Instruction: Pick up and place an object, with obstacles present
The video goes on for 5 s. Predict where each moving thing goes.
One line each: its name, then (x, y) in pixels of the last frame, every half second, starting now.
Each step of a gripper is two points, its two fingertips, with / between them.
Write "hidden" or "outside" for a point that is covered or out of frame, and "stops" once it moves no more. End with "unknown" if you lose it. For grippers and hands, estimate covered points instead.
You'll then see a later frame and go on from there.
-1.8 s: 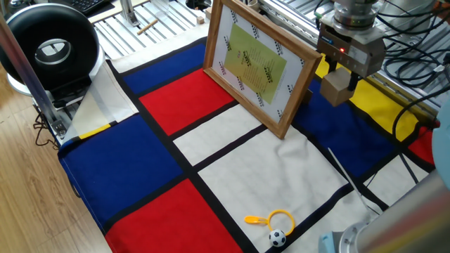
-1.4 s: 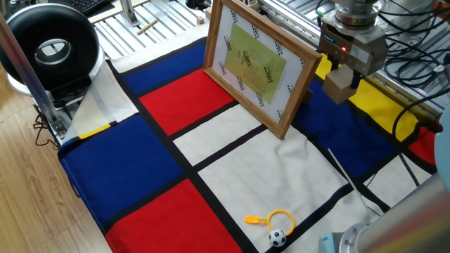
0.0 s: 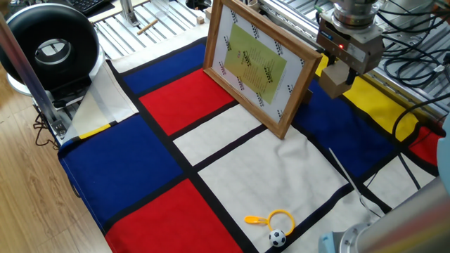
wooden cube: (335, 80) (334, 79) (334, 79) (333, 79) (333, 77) (334, 70) (336, 60) (338, 52) (338, 48) stops
gripper: (339, 73)/(337, 71) (338, 71)/(336, 70) (337, 71)/(335, 69) (337, 71)/(335, 69) (338, 69)/(336, 68) (339, 61)/(336, 59) (339, 51)/(337, 49) (341, 43)/(339, 41) (341, 39)/(339, 37) (341, 36)/(339, 34) (339, 36)/(337, 34)

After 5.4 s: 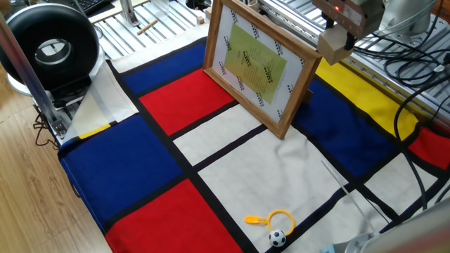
wooden cube: (335, 45) (334, 42) (333, 38) (331, 33) (330, 29) (329, 27) (326, 29) (321, 33) (319, 35) (319, 37) (319, 40)
gripper: (338, 36)/(336, 34) (339, 36)/(337, 34) (336, 29)/(334, 27) (334, 22)/(332, 20) (333, 16)/(331, 15) (331, 15)/(329, 13) (326, 17)/(324, 15) (322, 22)/(320, 20) (321, 24)/(319, 22) (322, 26)/(320, 24) (321, 29)/(319, 27)

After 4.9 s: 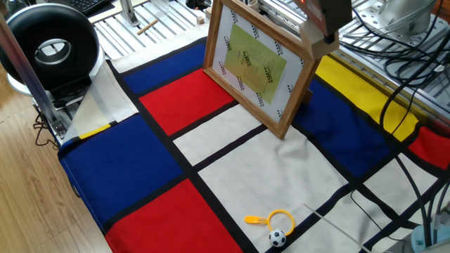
wooden cube: (319, 39) (319, 43) (323, 47) (322, 49) (319, 53) (312, 58) (302, 60) (293, 62) (285, 63) (277, 66) (274, 67)
gripper: (321, 27)/(319, 25) (321, 32)/(319, 30) (325, 35)/(323, 33) (324, 37)/(323, 35) (322, 42)/(321, 40) (316, 47)/(314, 45) (305, 49)/(304, 48) (294, 51)/(294, 50) (288, 52)/(287, 51) (281, 54)/(281, 53) (272, 55)/(271, 54)

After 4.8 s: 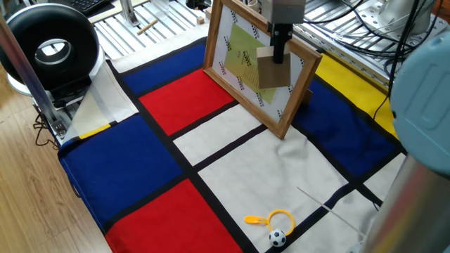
wooden cube: (274, 67) (275, 67) (276, 66) (278, 66) (281, 65) (270, 70) (259, 74) (251, 81) (241, 93) (230, 105) (233, 107)
gripper: (275, 55)/(274, 54) (271, 54)/(271, 53) (274, 53)/(273, 53) (278, 53)/(278, 52) (282, 52)/(281, 52) (277, 53)/(277, 52) (262, 60)/(263, 59) (250, 71)/(250, 70) (240, 84)/(241, 83) (231, 95)/(232, 93) (231, 101)/(232, 99)

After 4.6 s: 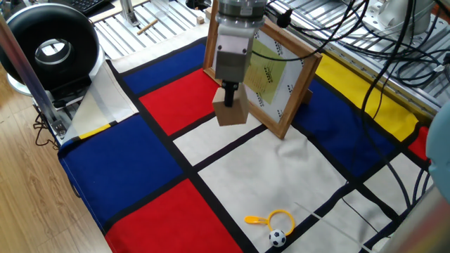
wooden cube: (230, 105) (234, 108) (238, 111) (232, 110) (222, 108) (209, 117) (199, 125) (200, 131) (201, 134) (188, 127) (184, 125)
gripper: (230, 96)/(231, 95) (232, 102)/(233, 100) (239, 103)/(239, 102) (232, 100)/(232, 99) (222, 98)/(223, 97) (206, 107)/(207, 106) (199, 116)/(200, 114) (197, 123)/(198, 121) (203, 127)/(204, 125) (189, 121)/(190, 119) (182, 115)/(183, 113)

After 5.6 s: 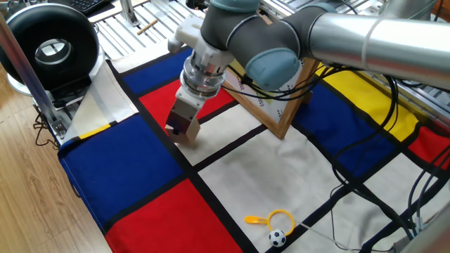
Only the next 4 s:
gripper: (182, 121)/(183, 119) (178, 133)/(189, 116) (184, 138)/(202, 110) (178, 108)/(192, 92) (175, 83)/(191, 67) (191, 70)/(193, 69) (199, 81)/(201, 79) (216, 85)/(218, 84) (229, 90)/(231, 89)

